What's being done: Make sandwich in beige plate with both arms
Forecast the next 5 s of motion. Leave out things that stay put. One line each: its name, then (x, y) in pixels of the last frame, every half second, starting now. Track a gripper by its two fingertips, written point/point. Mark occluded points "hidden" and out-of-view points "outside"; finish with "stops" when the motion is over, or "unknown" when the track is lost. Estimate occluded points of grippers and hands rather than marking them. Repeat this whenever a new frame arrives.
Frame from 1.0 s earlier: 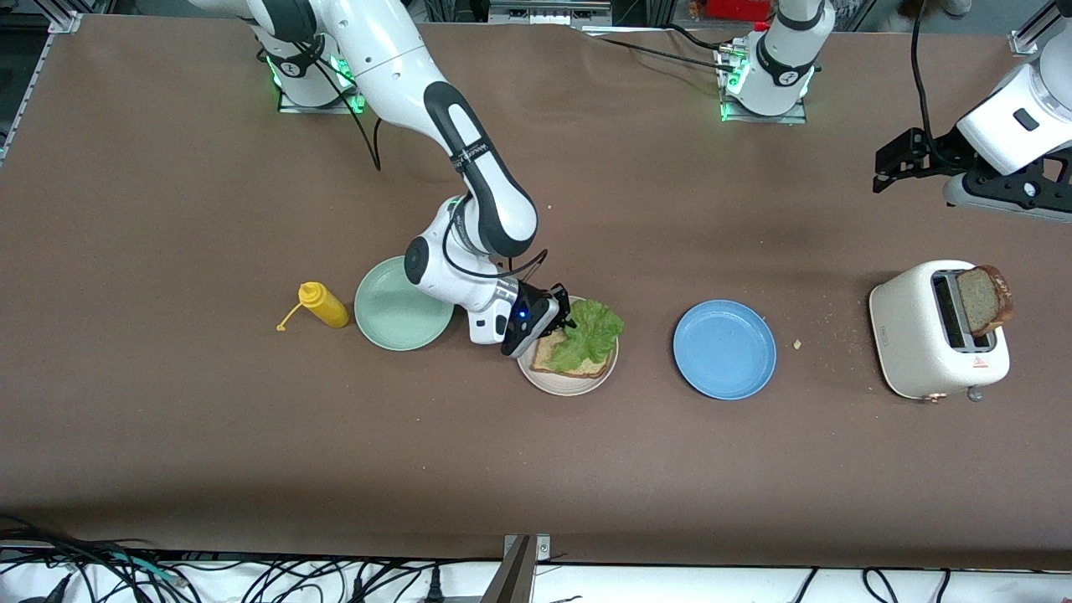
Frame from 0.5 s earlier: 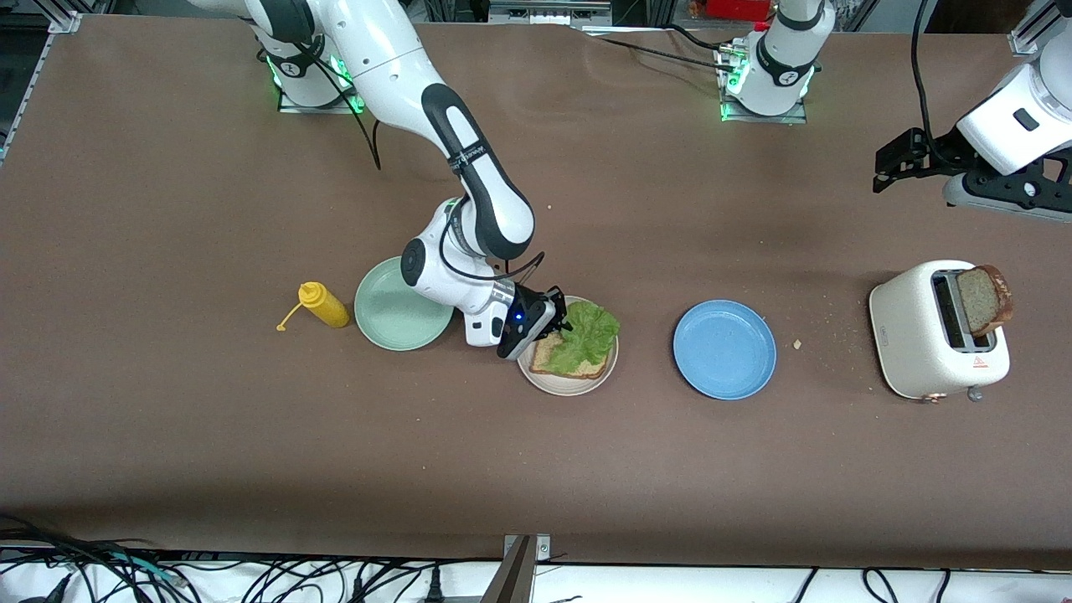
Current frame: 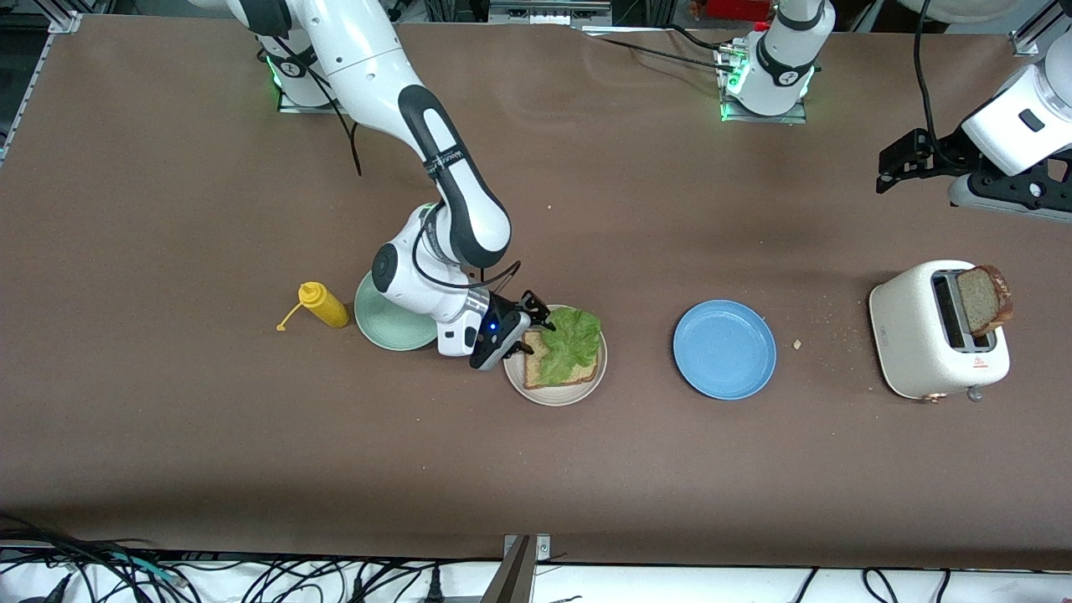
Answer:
bread slice: (983, 300) (983, 300) (983, 300) (983, 300) (983, 300) (983, 300) (984, 300) (985, 301) (1000, 305) (935, 296) (755, 292)
robot's left gripper: (881, 186)/(949, 199) (882, 188)/(950, 200) (888, 191)/(958, 202) (915, 211)/(985, 218) (968, 260)/(1034, 257) (1000, 305)/(1064, 302) (961, 313)/(1016, 310) (974, 297)/(990, 296) (1010, 297)/(1016, 297) (955, 281)/(961, 282) (777, 287)/(780, 288)
robot's right gripper: (533, 350)/(551, 329) (514, 345)/(542, 311) (431, 323)/(457, 283) (311, 309)/(343, 269) (223, 268)/(267, 233) (164, 224)/(226, 204) (95, 221)/(166, 211) (106, 235)/(176, 227) (121, 220)/(187, 212) (109, 218)/(176, 210) (100, 219)/(171, 209)

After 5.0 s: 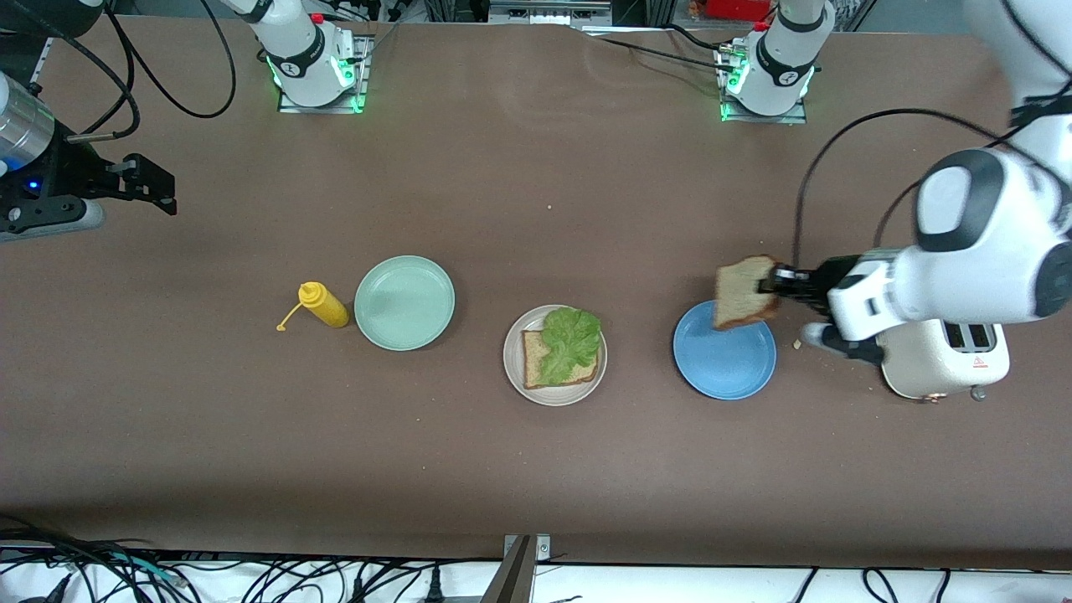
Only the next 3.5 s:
bread slice: (745, 291) (653, 314) (590, 332) (566, 343) (559, 348) stops
robot's left gripper: (765, 286)/(769, 287) (650, 298)/(652, 299) (587, 334)/(589, 335) (572, 336)/(574, 337) (584, 347)/(595, 356) (608, 353)/(627, 371) (658, 344)/(688, 366) (733, 296)/(783, 317)

